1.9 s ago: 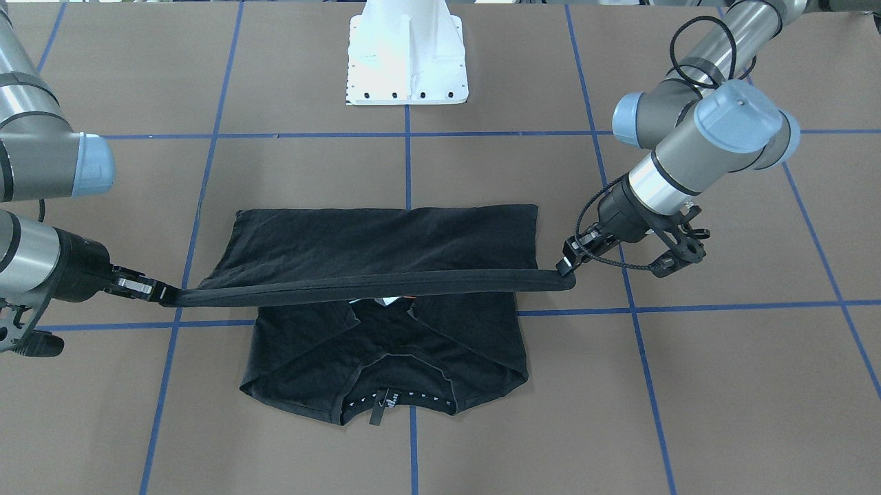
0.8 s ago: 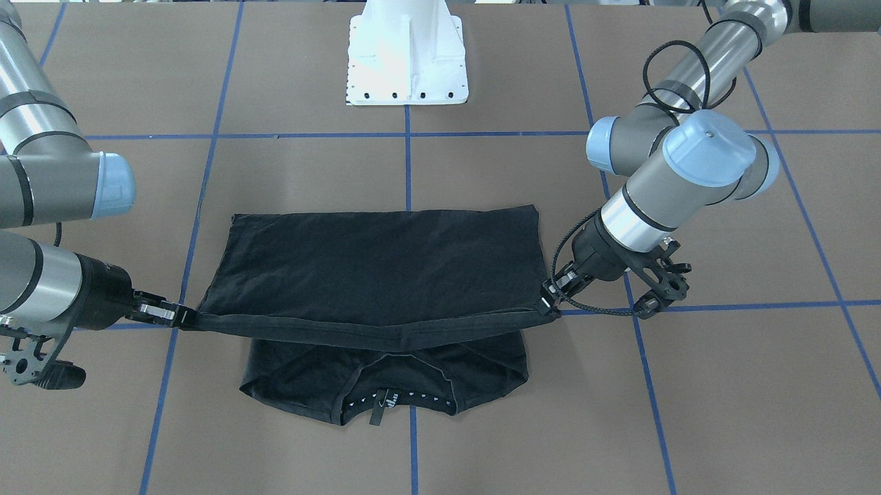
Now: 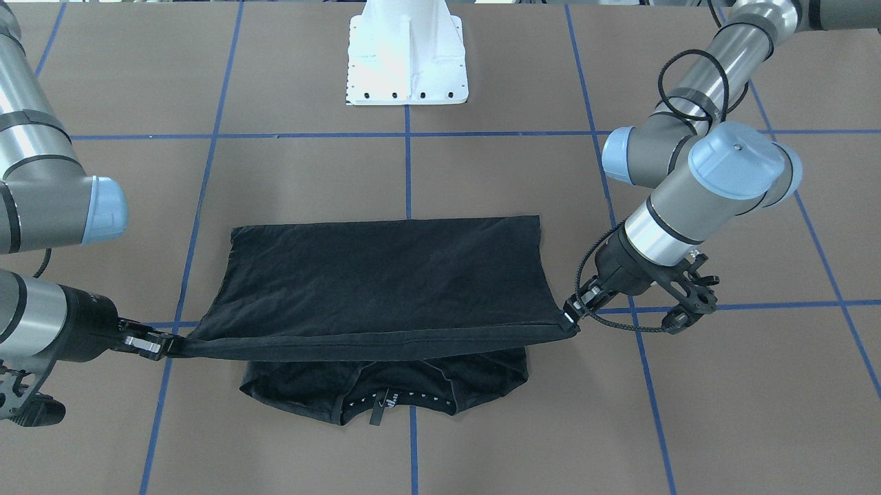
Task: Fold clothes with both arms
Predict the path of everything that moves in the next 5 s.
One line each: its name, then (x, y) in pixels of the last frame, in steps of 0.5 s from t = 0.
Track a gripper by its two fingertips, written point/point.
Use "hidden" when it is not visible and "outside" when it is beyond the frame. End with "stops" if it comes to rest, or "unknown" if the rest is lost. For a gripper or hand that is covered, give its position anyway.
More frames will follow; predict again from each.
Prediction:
robot's left gripper: (562, 326)/(562, 326) (566, 328)/(566, 329) (562, 327)/(561, 328) (553, 324)/(553, 324) (555, 321)/(546, 326) (571, 302)/(536, 322) (567, 288)/(530, 307) (562, 280)/(524, 297) stops
robot's right gripper: (180, 344)/(179, 343) (173, 352)/(171, 351) (182, 354)/(181, 353) (195, 350)/(194, 349) (209, 352)/(187, 345) (215, 334)/(167, 320) (249, 274)/(203, 268) (264, 249)/(219, 245) (269, 244)/(226, 241) (259, 242)/(243, 241) (256, 208)/(255, 208)

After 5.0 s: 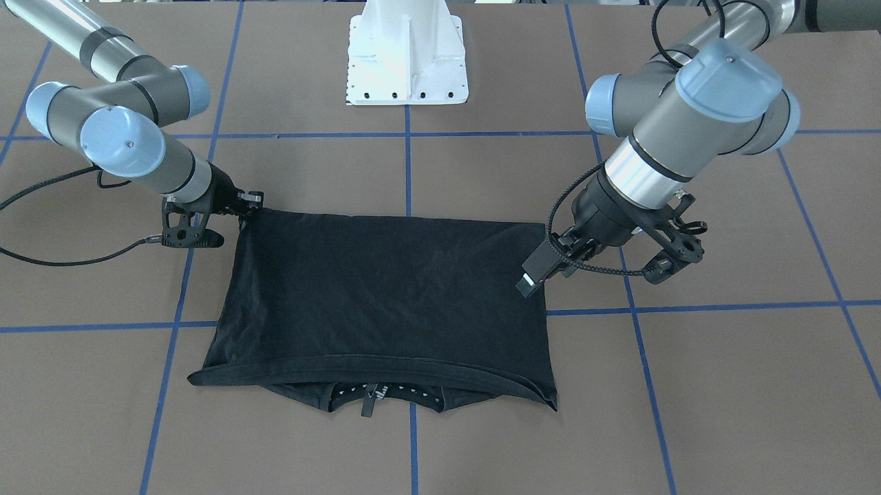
black shirt: (387, 308) (388, 278) (389, 247) (390, 224) (390, 224) (390, 224) (390, 224) (390, 224) (391, 224) (392, 224) (400, 228)
robot's left gripper: (560, 275)/(522, 292) (562, 274)/(524, 291) (565, 273)/(527, 290) (546, 256)/(507, 269) (537, 236)/(500, 248) (559, 254)/(525, 269) (565, 265)/(534, 280) (563, 264)/(534, 278) (555, 259)/(527, 273) (533, 259)/(528, 261) (533, 251)/(531, 252)
robot's right gripper: (254, 215)/(253, 215) (296, 136)/(296, 136) (353, 70)/(352, 70) (366, 71)/(341, 75) (340, 117)/(296, 120) (327, 134)/(283, 136) (324, 137)/(280, 138) (323, 139)/(278, 140) stops

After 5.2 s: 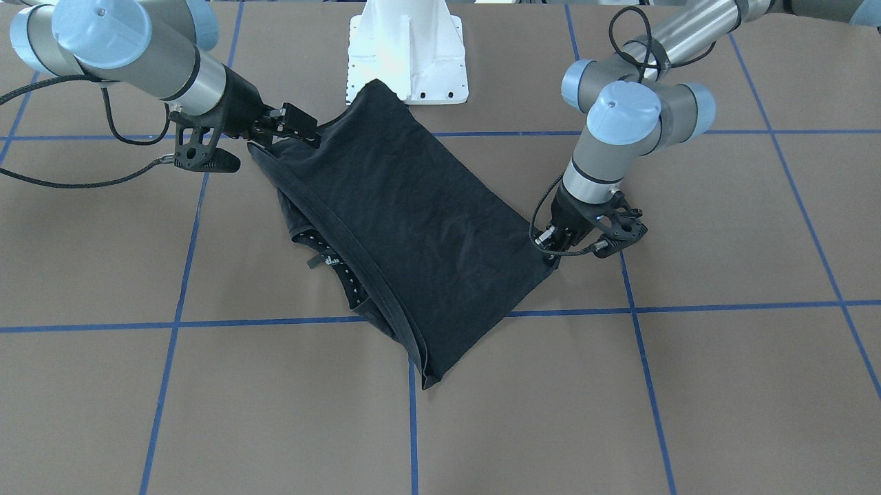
black shirt: (406, 231) (408, 250) (410, 269) (412, 284) stops
robot's left gripper: (550, 264)/(548, 265) (560, 320)/(558, 321) (521, 365)/(519, 366) (512, 392)/(510, 393) (520, 388)/(491, 398) (551, 351)/(499, 362) (577, 308)/(525, 315) (583, 301)/(533, 309) stops
robot's right gripper: (317, 143)/(273, 143) (310, 150)/(266, 150) (302, 159)/(258, 160) (297, 165)/(252, 165) (300, 175)/(255, 175) (333, 173)/(286, 177) (343, 151)/(296, 159) (348, 146)/(305, 155) (346, 149)/(304, 158) (342, 156)/(299, 165) (334, 163)/(291, 172)

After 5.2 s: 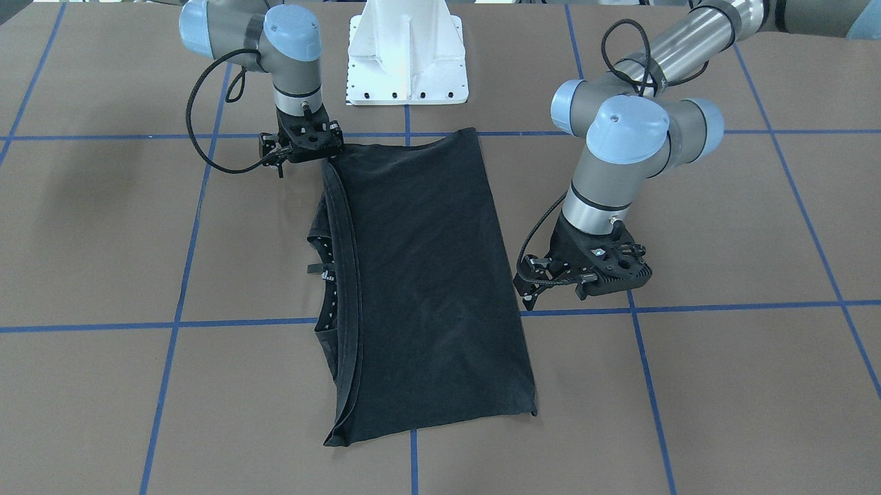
robot's left gripper: (577, 298)/(528, 307) (570, 295)/(522, 304) (569, 295)/(520, 304) (569, 295)/(521, 304) (568, 295)/(520, 304) (567, 295)/(519, 304) (566, 295)/(517, 304) (566, 294)/(518, 302) (558, 282)/(507, 287) (550, 276)/(499, 279) (545, 271)/(493, 273)
robot's right gripper: (326, 166)/(283, 175) (300, 174)/(255, 182) (305, 173)/(258, 182) (340, 190)/(294, 200) (338, 203)/(292, 213) (303, 225)/(256, 235) (272, 231)/(222, 242) (319, 244)/(269, 258) (349, 273)/(299, 286) (342, 280)/(293, 293) (321, 291)/(271, 305)

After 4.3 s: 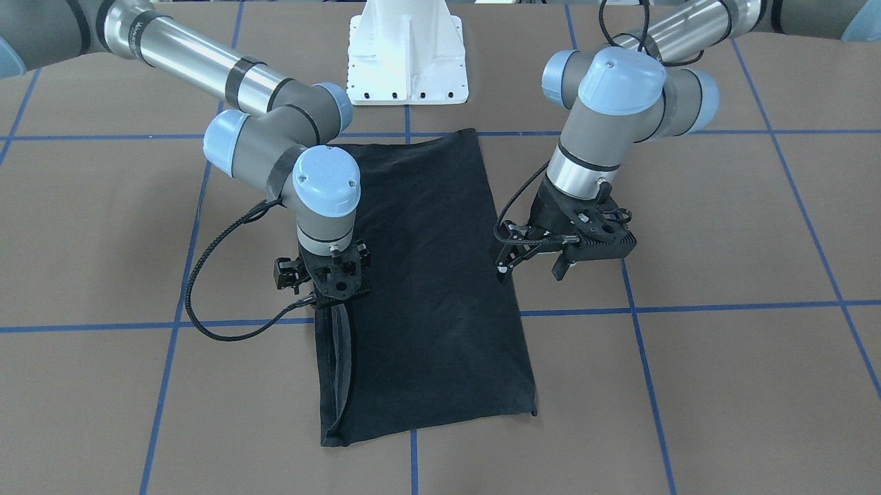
robot's left gripper: (554, 278)/(502, 282) (547, 273)/(495, 275) (542, 270)/(489, 271) (541, 270)/(487, 270) (542, 271)/(489, 272) (541, 271)/(487, 271) (540, 270)/(487, 271) (540, 269)/(487, 270) (537, 222)/(488, 219) (522, 163)/(484, 158) (495, 131)/(463, 132)
robot's right gripper: (347, 277)/(298, 289) (331, 287)/(282, 300) (307, 296)/(256, 310) (298, 302)/(245, 317) (328, 318)/(275, 337) (332, 334)/(280, 353) (318, 345)/(266, 364) (318, 345)/(265, 364) (300, 281)/(245, 294) (290, 195)/(240, 204) (318, 153)/(271, 161)

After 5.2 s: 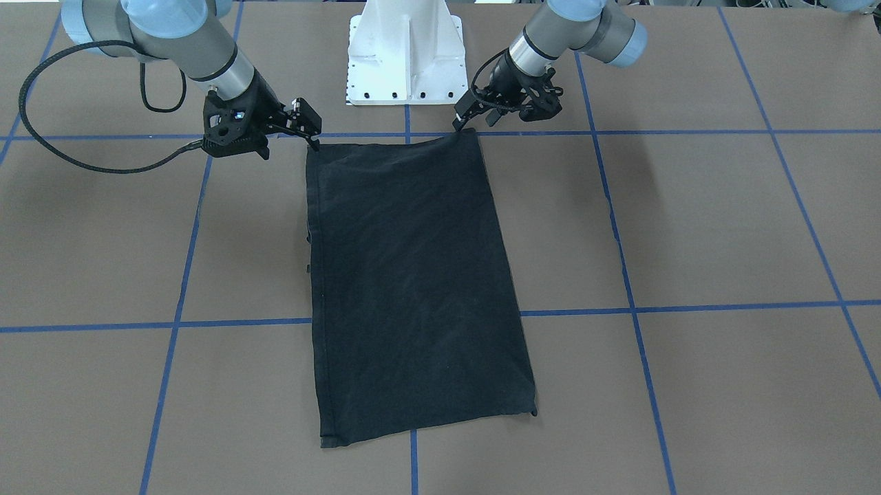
robot's left gripper: (486, 126)/(455, 129) (474, 132)/(444, 138) (470, 135)/(443, 140) (453, 137)/(451, 137) stops
robot's right gripper: (316, 148)/(271, 157) (314, 145)/(268, 154) (314, 144)/(268, 153) (315, 144)/(270, 153) (336, 136)/(294, 137) (352, 143)/(310, 142) (345, 145)/(303, 142) (344, 151)/(301, 147) (351, 160)/(308, 156) stops

